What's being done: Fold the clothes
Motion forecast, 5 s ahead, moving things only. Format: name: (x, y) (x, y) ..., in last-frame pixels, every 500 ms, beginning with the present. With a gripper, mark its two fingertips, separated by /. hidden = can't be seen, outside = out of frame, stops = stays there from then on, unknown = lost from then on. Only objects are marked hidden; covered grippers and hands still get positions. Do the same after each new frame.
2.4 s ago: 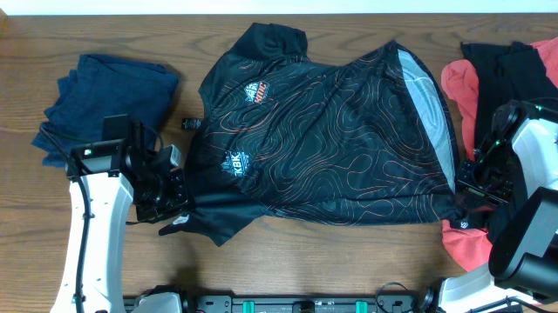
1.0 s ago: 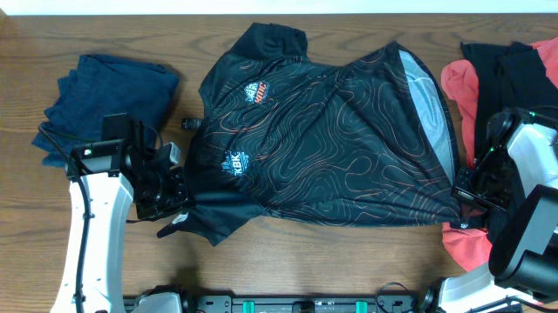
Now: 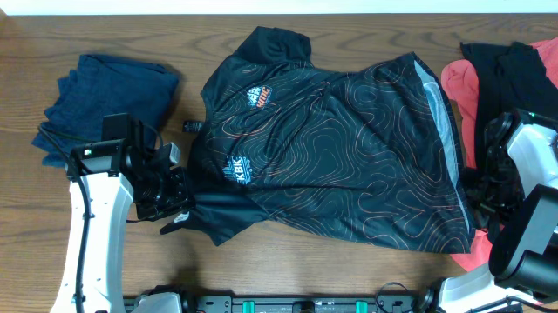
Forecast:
black patterned jersey: (321, 144) (321, 144) (321, 144) (321, 144) (321, 144) (321, 144) (321, 144) (321, 144) (320, 142) (320, 140) (314, 135)
robot's left gripper: (194, 201)/(195, 200) (194, 201)/(195, 200) (194, 201)/(195, 200) (194, 201)/(195, 200) (194, 201)/(195, 200) (194, 201)/(195, 200) (194, 201)/(195, 200) (194, 201)/(195, 200) (193, 200)/(194, 200) (194, 201)/(194, 200) (162, 140)/(163, 140)
robot's right gripper: (486, 226)/(505, 237) (461, 218)/(479, 229) (451, 226)/(472, 239) (452, 232)/(466, 240) (458, 238)/(458, 238) (463, 223)/(463, 223) (462, 226)/(465, 228) (451, 222)/(471, 233) (457, 233)/(457, 233) (449, 235)/(449, 235) (461, 154)/(461, 154)

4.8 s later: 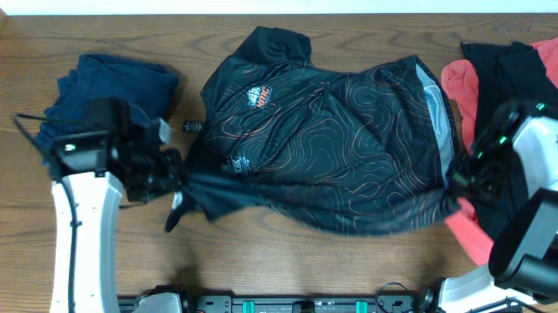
black patterned jersey: (319, 139) (307, 129) (294, 125) (291, 125) (301, 78) (305, 57) (314, 104) (317, 139) stops
coral pink garment: (490, 156) (499, 156) (506, 154) (507, 150) (489, 125) (469, 128) (470, 138) (475, 139) (475, 139) (479, 138) (501, 141)
plain black garment: (516, 130) (521, 130) (526, 130) (530, 130) (514, 130) (496, 131) (498, 123) (504, 117) (504, 117) (512, 112) (527, 103)
robot's left gripper: (186, 177)/(187, 177) (105, 97)/(106, 97) (106, 96)/(107, 96) (113, 75)/(114, 74) outside outside (181, 141)/(182, 140) (178, 187)/(178, 187) (175, 180)/(176, 180) stops
robot's right gripper: (445, 197)/(445, 197) (503, 112)/(503, 112) (509, 117)/(509, 117) (521, 85)/(521, 85) (472, 13)/(472, 13) (474, 15)/(474, 15) (455, 144)/(455, 144) (443, 170)/(456, 173) (450, 116)/(450, 116) (451, 136)/(451, 136) (546, 165)/(546, 166)

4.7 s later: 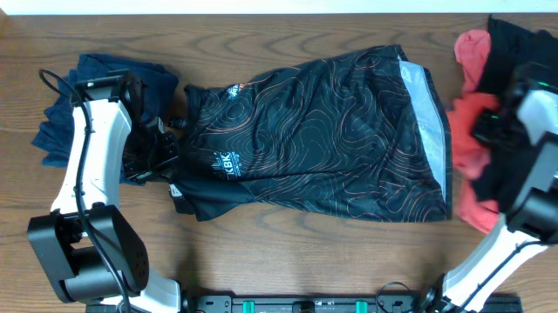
black patterned jersey: (317, 139) (317, 139) (317, 139) (317, 139) (317, 139) (317, 139) (317, 139) (316, 135) (305, 113) (310, 129) (326, 149)
coral pink garment: (481, 137) (514, 143) (515, 145) (516, 147) (514, 148) (513, 148) (513, 148) (512, 148) (511, 151) stops
plain black garment: (518, 109) (534, 100) (534, 104) (535, 107) stops
robot's left gripper: (175, 177)/(176, 176) (175, 177)/(176, 176) (175, 177)/(176, 176) (175, 177)/(176, 176) (175, 177)/(176, 176) (175, 177)/(176, 176) (175, 177)/(176, 176) (172, 171)/(173, 171) (124, 98)/(125, 98) (60, 92)/(62, 92) (113, 58)/(114, 57)
robot's right gripper: (492, 148)/(492, 148) (519, 147)/(520, 149) (424, 97)/(438, 100) (412, 122)/(427, 124) (425, 169)/(443, 174) (425, 185)/(441, 188) (435, 192)/(435, 192) (433, 159)/(433, 159) (541, 82)/(541, 82) outside outside

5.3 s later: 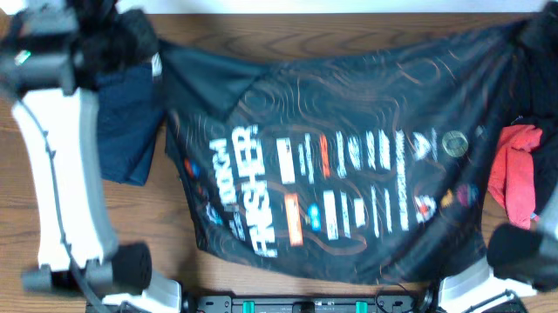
black patterned jersey: (336, 161) (310, 49) (369, 40) (414, 62) (414, 63) (414, 63) (414, 63) (415, 63) (416, 63) (416, 63) (412, 69)
robot's left gripper: (157, 20)/(158, 20) outside (172, 11)/(172, 11) (256, 60)/(268, 60) (315, 98)/(336, 100) (331, 83)/(357, 86) (324, 63)/(349, 68) (345, 66)/(369, 71) (345, 66)/(368, 67) (344, 64)/(357, 64) (343, 78)/(343, 78)
robot's right gripper: (524, 14)/(524, 14) outside outside (541, 60)/(541, 60) (541, 63)/(541, 63) (539, 68)/(539, 68) (537, 73)/(537, 73) (536, 73)/(536, 73) (534, 78)/(534, 78) stops

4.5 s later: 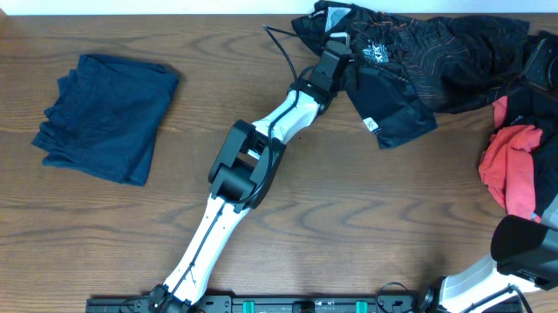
black patterned jersey: (416, 63) (412, 69) (378, 72) (308, 92) (294, 129) (314, 150) (306, 60) (312, 26) (321, 88) (318, 132) (317, 137)
robot's left gripper: (344, 64)/(357, 64) (343, 78)/(343, 78) (235, 54)/(236, 54) (116, 30)/(117, 30) (75, 53)/(77, 53) (136, 23)/(137, 22) outside outside (184, 105)/(185, 105) (194, 191)/(195, 191) (184, 218)/(185, 218)
robot's right gripper: (531, 78)/(531, 78) (530, 78)/(530, 78) (528, 83)/(528, 83) outside outside (552, 44)/(552, 44) outside outside (515, 120)/(515, 120) (479, 189)/(479, 189) (500, 200)/(500, 200)

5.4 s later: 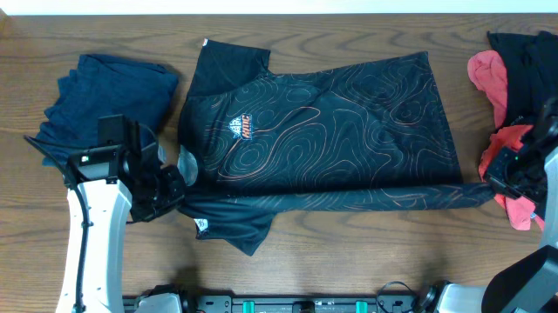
black patterned jersey: (316, 141) (315, 137) (313, 135) (312, 132) stops
robot's left gripper: (182, 198)/(183, 197) (177, 166)/(178, 165) (181, 155)/(182, 155) (177, 141)/(192, 134) (200, 142)/(221, 136) (248, 177)/(269, 178) (250, 195)/(268, 196) (257, 202)/(272, 205) (264, 204)/(269, 206) (264, 204)/(265, 204) (264, 112)/(265, 112)
robot's right gripper: (497, 188)/(497, 188) (487, 156)/(487, 156) (465, 147)/(465, 147) (450, 130)/(457, 134) (448, 140)/(452, 141) (435, 172)/(437, 173) stops

